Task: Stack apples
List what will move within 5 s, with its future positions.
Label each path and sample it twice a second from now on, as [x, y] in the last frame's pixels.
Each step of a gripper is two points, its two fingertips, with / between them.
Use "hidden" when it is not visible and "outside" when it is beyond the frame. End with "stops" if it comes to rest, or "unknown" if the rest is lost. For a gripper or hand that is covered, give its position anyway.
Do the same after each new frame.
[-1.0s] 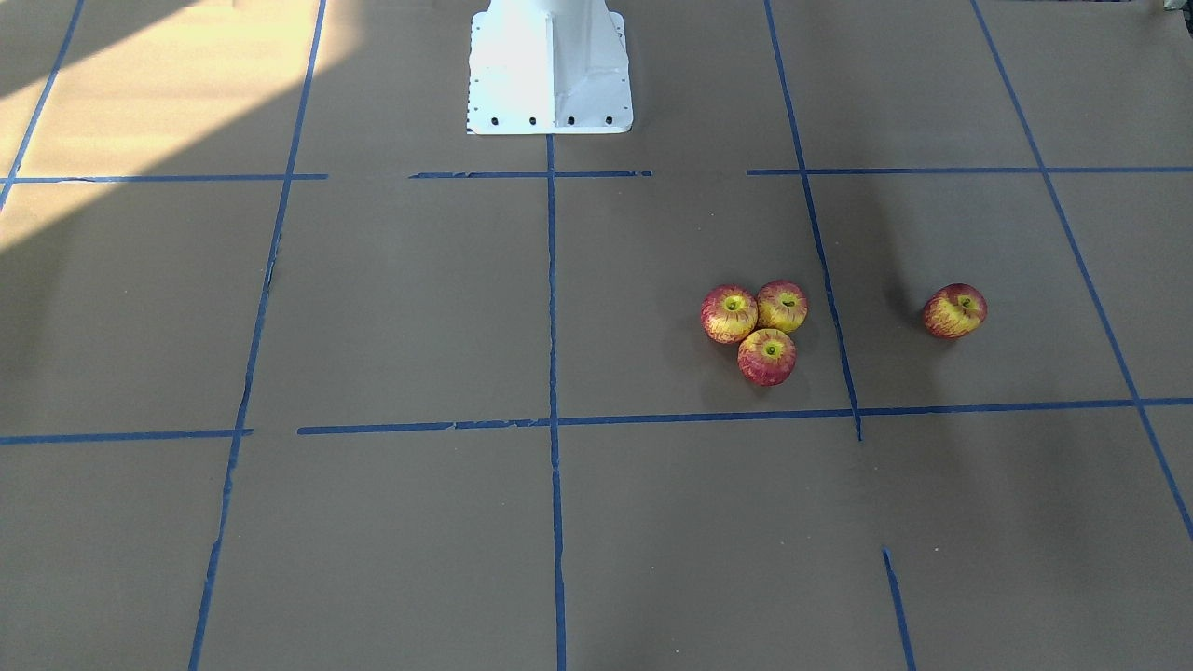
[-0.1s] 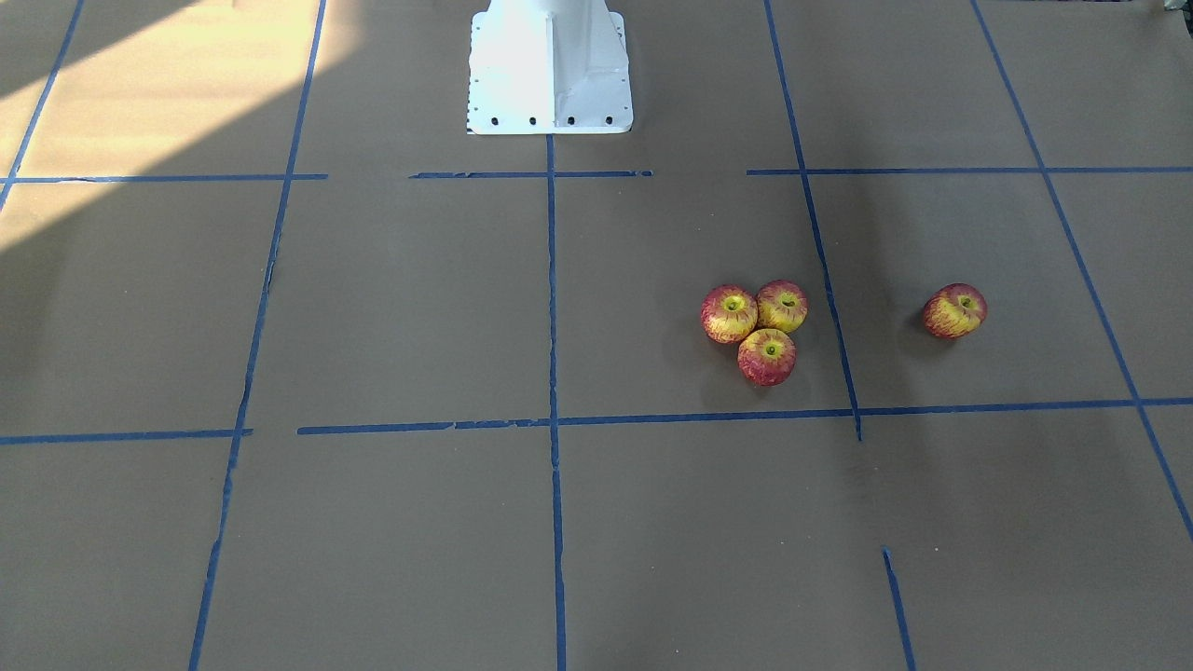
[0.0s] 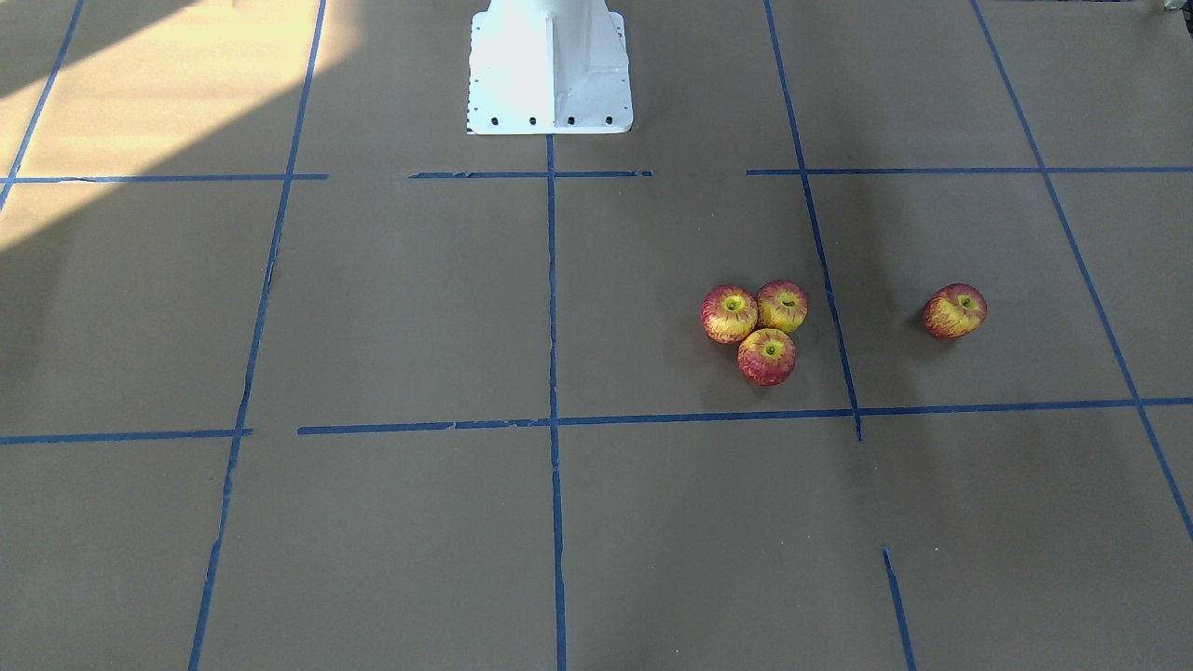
red-yellow apple: [954, 311] [954, 311] [954, 311] [954, 311] [954, 311] [947, 308] [933, 302] [919, 296] [873, 291] [806, 292] [778, 295]
robot's left gripper: outside outside/[1143, 241] [1057, 281]/[1001, 280] [1013, 298]/[958, 301] [993, 306]/[939, 311] [992, 305]/[938, 310] [977, 307]/[924, 311] [956, 303]/[914, 306] [882, 285]/[841, 293] [804, 282]/[761, 296] [796, 286]/[752, 299]

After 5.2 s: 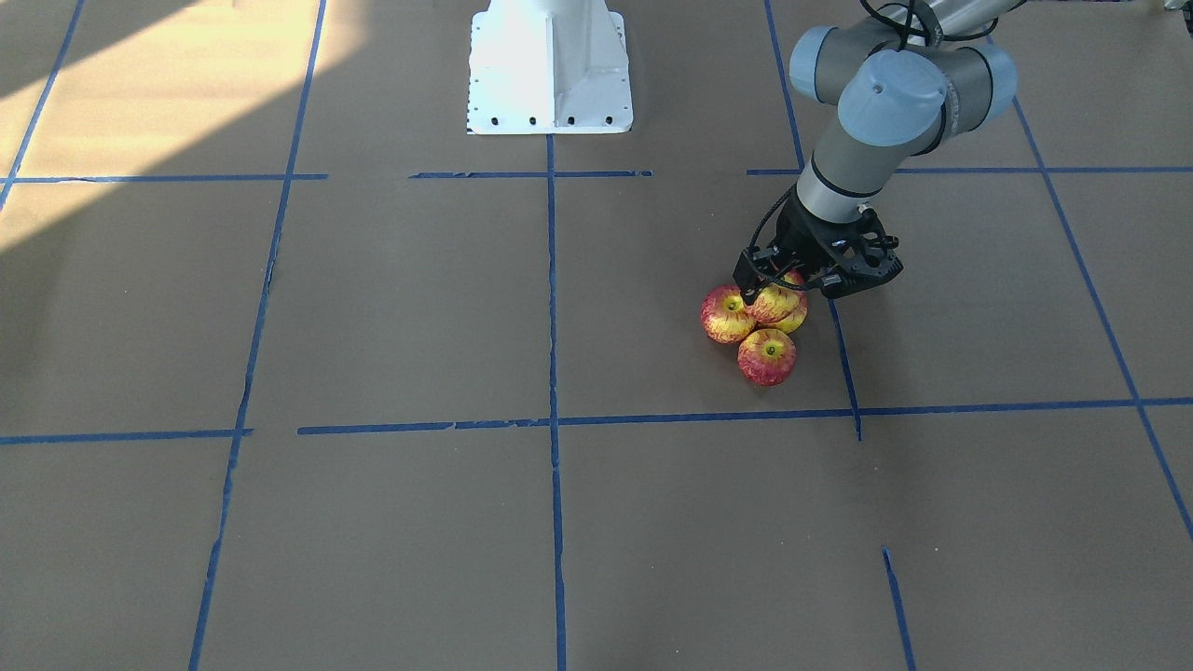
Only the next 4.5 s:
robot's left gripper: [791, 287]/[747, 301] [788, 291]/[745, 305] [795, 286]/[737, 303] [856, 298]/[793, 311] [1074, 289]/[996, 290] outside outside outside stops

